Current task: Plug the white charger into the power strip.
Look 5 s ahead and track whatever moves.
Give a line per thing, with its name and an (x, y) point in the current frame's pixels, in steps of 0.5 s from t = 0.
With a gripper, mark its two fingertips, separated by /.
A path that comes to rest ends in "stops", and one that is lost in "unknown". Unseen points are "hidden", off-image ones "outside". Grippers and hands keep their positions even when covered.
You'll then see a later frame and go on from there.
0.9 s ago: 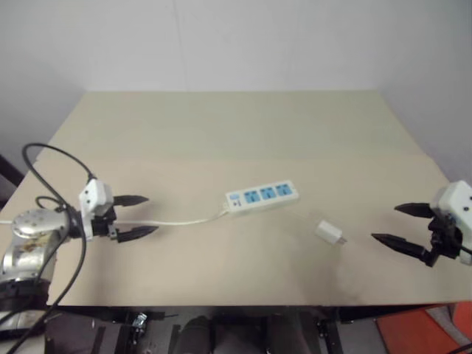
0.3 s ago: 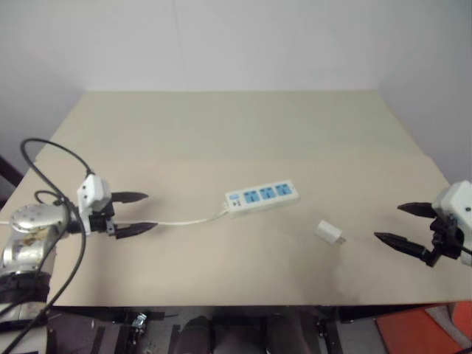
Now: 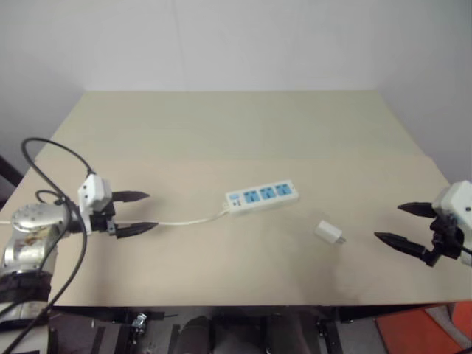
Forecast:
white power strip with blue sockets: (263, 198) (263, 198) (263, 198) (263, 198) (262, 199) (261, 201) (260, 203) (258, 208) (261, 221) stops
left gripper: (150, 195)/(159, 223) (177, 186)/(186, 214) (218, 177)/(225, 200) (237, 185)/(244, 210) (240, 190)/(247, 216) (240, 193)/(248, 219) (238, 194)/(246, 219) (233, 197)/(242, 222) (236, 207)/(240, 232) stops
right gripper: (397, 207)/(374, 234) (373, 205)/(352, 234) (333, 188)/(312, 217) (320, 187)/(297, 215) (317, 189)/(294, 217) (314, 191)/(292, 218) (321, 188)/(301, 216) (328, 183)/(311, 212) (322, 203)/(308, 229) (327, 211)/(313, 235) (329, 219)/(318, 233)

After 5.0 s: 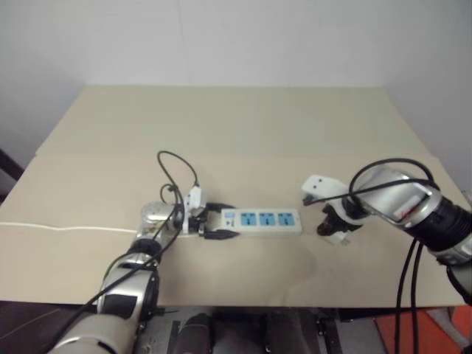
white power strip with blue sockets: (261, 221) (260, 222) (258, 225) (256, 227) (255, 229) stops
white charger: (333, 233) (318, 221) (255, 183) (248, 196) (241, 209) (242, 213) (246, 216) stops
left gripper: (236, 208)/(240, 234) (234, 208)/(238, 234) (233, 210)/(236, 236) (231, 212)/(235, 238) (230, 213)/(234, 240) (231, 214)/(235, 240) (231, 215)/(235, 241) (229, 215)/(232, 242) (230, 216)/(234, 243) (224, 208)/(226, 237) (169, 213)/(173, 243)
right gripper: (329, 219)/(318, 233) (313, 210)/(305, 220) (251, 170)/(246, 181) (244, 185)/(240, 196) (237, 198)/(235, 210) (238, 201)/(236, 213) (243, 204)/(240, 217) (240, 206)/(237, 218) (241, 202)/(239, 232) (251, 205)/(248, 235) (313, 208)/(308, 240)

